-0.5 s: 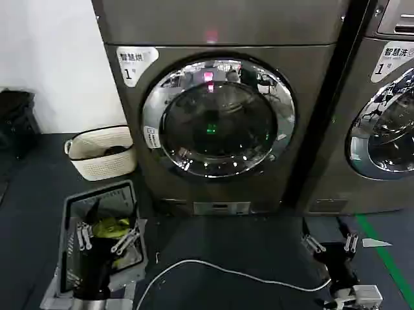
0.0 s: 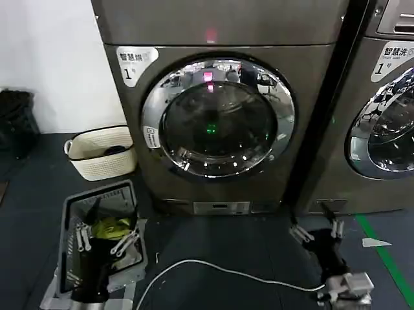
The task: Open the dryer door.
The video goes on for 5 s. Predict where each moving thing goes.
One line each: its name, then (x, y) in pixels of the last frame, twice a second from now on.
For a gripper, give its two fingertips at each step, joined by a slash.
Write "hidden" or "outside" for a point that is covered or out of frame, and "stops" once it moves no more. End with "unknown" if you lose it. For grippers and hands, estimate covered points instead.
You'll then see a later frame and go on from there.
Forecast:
round glass dryer door: (219, 118) (219, 118) (219, 118) (219, 118) (219, 118) (219, 118) (217, 119) (214, 122) (215, 136) (220, 151) (229, 159)
robot's left gripper: (99, 197)/(135, 201) (92, 200)/(130, 205) (90, 201)/(129, 206) (88, 202)/(128, 207) (87, 203)/(127, 208) (84, 202)/(125, 207) (81, 204)/(123, 209) (75, 203)/(117, 208) (64, 197)/(105, 202) (77, 177)/(112, 183) (119, 150)/(148, 162)
robot's right gripper: (293, 184)/(322, 178) (246, 157)/(268, 145) (213, 143)/(232, 129) (189, 131)/(207, 117) (171, 131)/(188, 116) (161, 131)/(178, 116) (152, 131)/(168, 115) (144, 157)/(156, 137) (158, 193)/(164, 166) (198, 240)/(194, 203) (255, 214)/(257, 181)

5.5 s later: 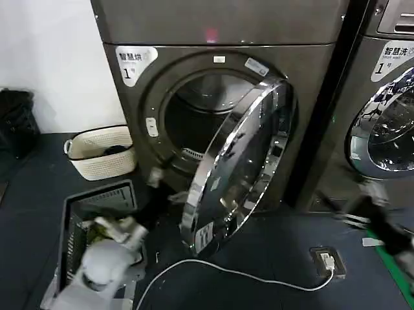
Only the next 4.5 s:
round glass dryer door: (238, 166) (295, 189) (350, 192) (364, 180) (369, 163) (369, 153) stops
robot's left gripper: (182, 153)/(205, 170) (233, 162)/(254, 184) (293, 164)/(313, 191) (332, 163)/(351, 191) (335, 153)/(355, 179) (318, 188)/(325, 219) (208, 234)/(194, 250) (103, 215)/(80, 222) (100, 221)/(76, 229) (104, 223)/(80, 231)
robot's right gripper: (385, 183)/outside outside stops

